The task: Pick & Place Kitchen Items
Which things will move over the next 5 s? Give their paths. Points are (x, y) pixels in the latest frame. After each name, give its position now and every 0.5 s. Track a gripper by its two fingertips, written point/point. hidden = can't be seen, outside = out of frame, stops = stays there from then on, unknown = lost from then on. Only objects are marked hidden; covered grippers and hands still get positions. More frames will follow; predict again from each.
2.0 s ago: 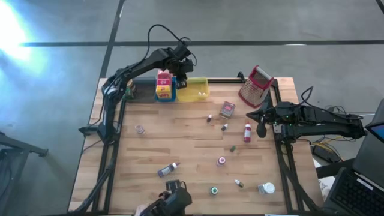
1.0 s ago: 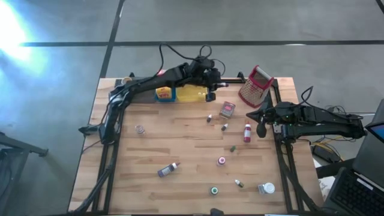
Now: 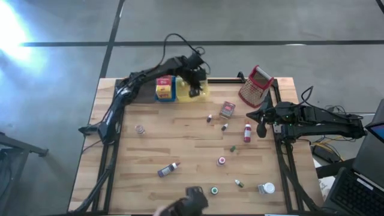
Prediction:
small dark dropper bottle with white cap: (200, 83) (192, 83) (184, 82) (180, 83) stops
robot's left gripper: (199, 85)/(200, 88) (184, 82)/(184, 84) (178, 80)/(178, 82) (179, 81)/(179, 84) (179, 82)/(180, 84) (178, 81)/(179, 83) (178, 81)/(178, 83) (178, 81)/(178, 84) (178, 82)/(178, 84) (177, 81)/(178, 86) (174, 72)/(176, 78)

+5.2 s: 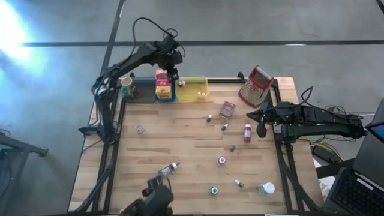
robot's left gripper: (173, 67)/(176, 73) (173, 77)/(174, 84) (162, 102)/(162, 111) (157, 108)/(157, 117) (159, 112)/(160, 119) (151, 116)/(152, 123) (145, 123)/(146, 129) (140, 122)/(142, 128) stops

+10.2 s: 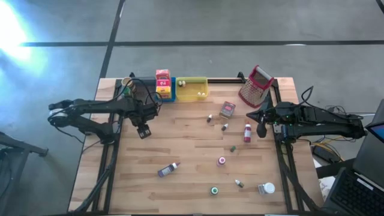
robot's left gripper: (141, 122)/(144, 128) (141, 123)/(144, 129) (139, 122)/(143, 130) (140, 122)/(143, 129) (141, 122)/(143, 129) (149, 101)/(153, 108) (135, 76)/(141, 82) (134, 83)/(140, 87) (134, 91)/(140, 95) (135, 93)/(140, 97) (135, 94)/(141, 98)

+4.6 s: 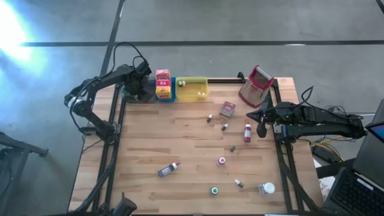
robot's left gripper: (135, 94)/(140, 98) (135, 94)/(140, 98) (134, 94)/(140, 99) (133, 93)/(140, 99) (133, 89)/(140, 95) (143, 94)/(149, 100) (155, 108)/(156, 116) (152, 102)/(153, 111) (151, 98)/(153, 106) (150, 101)/(152, 110) (170, 111)/(169, 121)

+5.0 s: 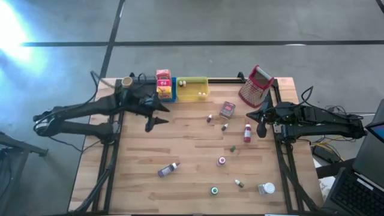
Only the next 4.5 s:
robot's left gripper: (170, 111)/(169, 121) (167, 117)/(168, 127) (160, 124)/(164, 134) (161, 136)/(166, 148) (158, 144)/(163, 158) (157, 138)/(164, 152) (162, 149)/(167, 164) (169, 153)/(173, 168) (170, 155)/(175, 170) (170, 156)/(175, 168)

